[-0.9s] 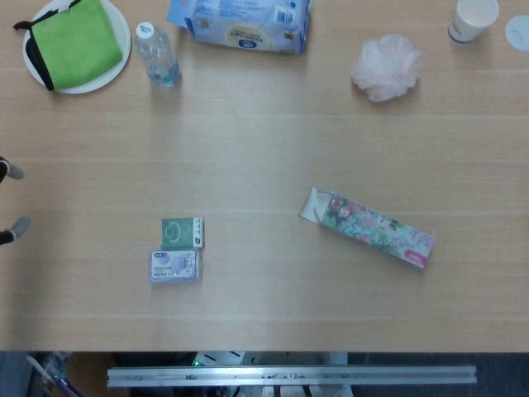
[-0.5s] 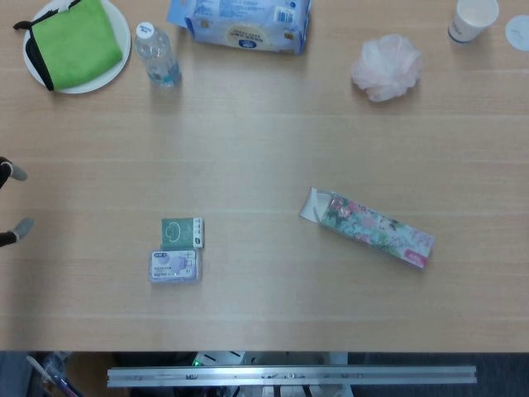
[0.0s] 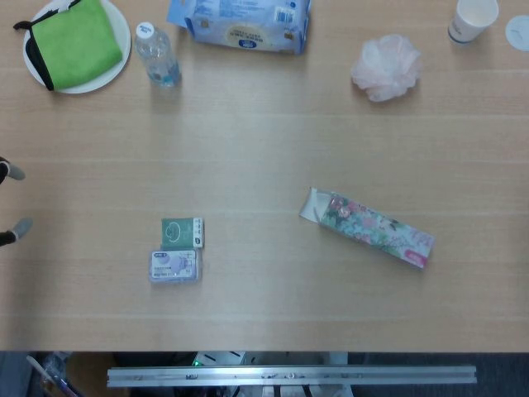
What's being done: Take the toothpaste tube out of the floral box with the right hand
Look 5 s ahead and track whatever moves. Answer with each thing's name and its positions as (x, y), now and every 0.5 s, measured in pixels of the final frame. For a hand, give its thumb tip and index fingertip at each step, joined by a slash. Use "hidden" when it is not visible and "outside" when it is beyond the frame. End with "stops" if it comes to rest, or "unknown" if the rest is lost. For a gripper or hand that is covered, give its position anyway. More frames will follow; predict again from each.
left robot hand: (30, 220)/(24, 177) (28, 222)/(21, 179) (24, 227)/(16, 184) (21, 232)/(14, 189) (20, 235)/(11, 192) (18, 236)/(7, 195) (15, 238)/(5, 196) (10, 240)/(1, 198) stops
right robot hand: outside (470, 265)/(467, 221) (427, 271)/(417, 227) (409, 273)/(399, 214) (411, 265)/(403, 207) (421, 253)/(418, 196) (401, 255)/(395, 197) (379, 252)/(369, 196) (376, 250)/(367, 203) (377, 250)/(370, 210) (384, 246)/(379, 207)

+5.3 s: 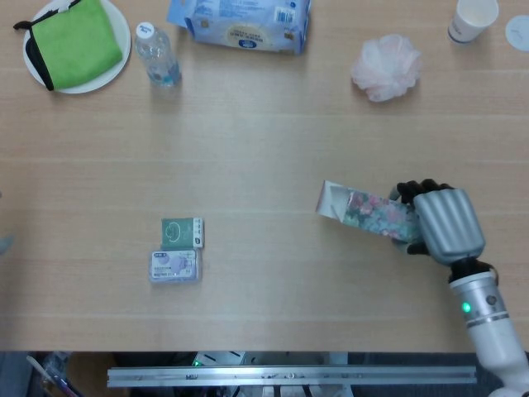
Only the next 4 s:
floral toothpaste box: (392, 219) (451, 193) (490, 184) (508, 198) (523, 211) (490, 168) (452, 118) stops
left robot hand: (12, 237)/(0, 195) (35, 225)/(28, 181) (42, 223)/(36, 181) (41, 224)/(35, 182) (41, 225)/(34, 183) (39, 221)/(31, 178) (37, 215)/(28, 172) (42, 215)/(33, 172) (47, 214)/(39, 171)
right robot hand: (394, 239)/(391, 198) (454, 215)/(454, 171) (503, 210)/(500, 164) (517, 221)/(514, 172) (527, 232)/(527, 179) (506, 223)/(497, 155) (477, 218)/(461, 128) outside outside

